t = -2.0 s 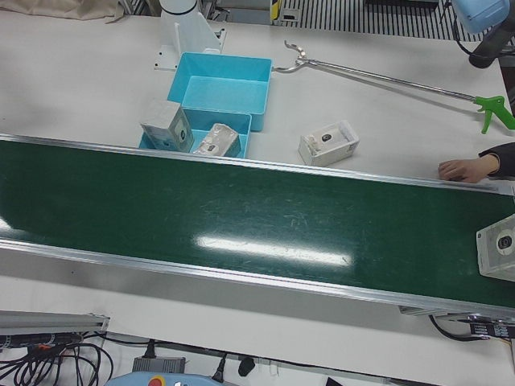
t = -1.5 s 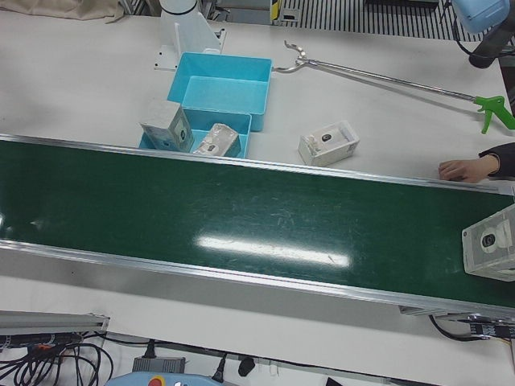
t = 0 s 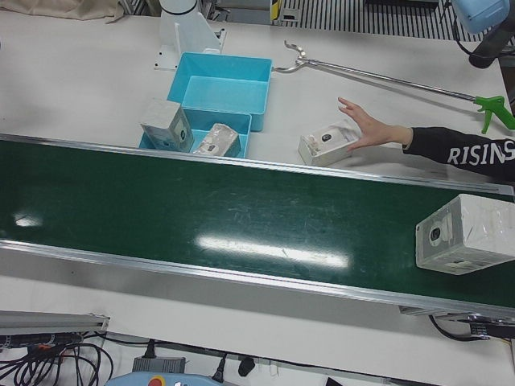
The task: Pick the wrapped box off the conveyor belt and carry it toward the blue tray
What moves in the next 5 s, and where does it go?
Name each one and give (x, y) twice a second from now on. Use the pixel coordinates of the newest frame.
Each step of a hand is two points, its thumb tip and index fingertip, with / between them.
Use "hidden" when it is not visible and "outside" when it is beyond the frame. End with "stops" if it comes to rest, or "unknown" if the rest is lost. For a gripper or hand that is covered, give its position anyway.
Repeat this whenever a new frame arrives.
large plastic-wrapped white box: (468, 234) (450, 232) (433, 230) (415, 228) (397, 225) (379, 223) (361, 221) (344, 219) (326, 217) (308, 215) (289, 213)
small white box: (328, 143) (350, 148) (387, 153) (447, 156) (507, 160) hidden hidden hidden hidden hidden hidden
human hand on the right: (348, 148)/(340, 109) (362, 157)/(347, 125) (393, 163)/(376, 137) (452, 163)/(438, 142) (511, 163)/(501, 148) (513, 186)/(502, 179) (483, 181)/(476, 176) (452, 175)/(448, 171) (444, 173)/(441, 170) stops

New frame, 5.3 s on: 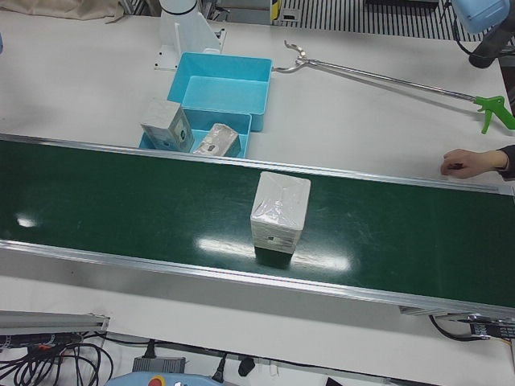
large plastic-wrapped white box: (280, 212) (262, 210) (244, 208) (228, 206) (212, 204) (195, 202) (179, 200) (163, 198) (148, 197) (133, 195) (117, 193)

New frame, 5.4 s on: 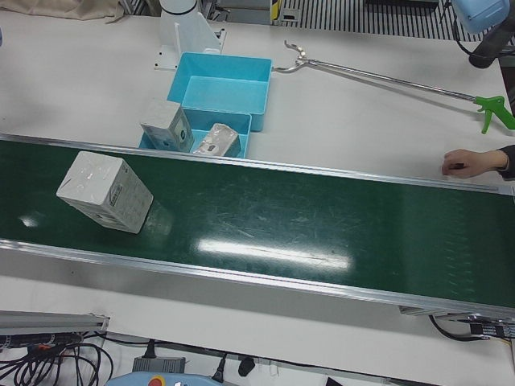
large plastic-wrapped white box: (105, 191) (90, 190) (74, 188) (58, 187) (45, 185) (31, 183) (23, 182) (14, 182) (11, 183) (7, 185) (4, 185)

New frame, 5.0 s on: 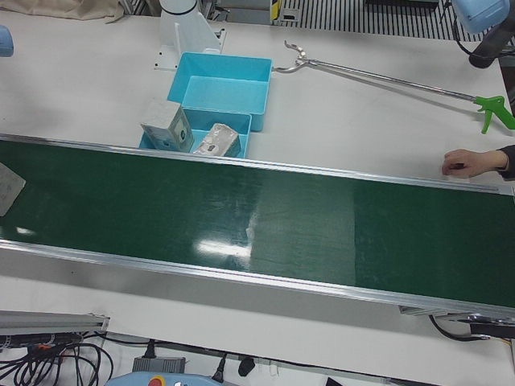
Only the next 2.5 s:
large plastic-wrapped white box: (4, 187) (3, 172) (2, 158) (18, 140) (61, 113) (105, 86)

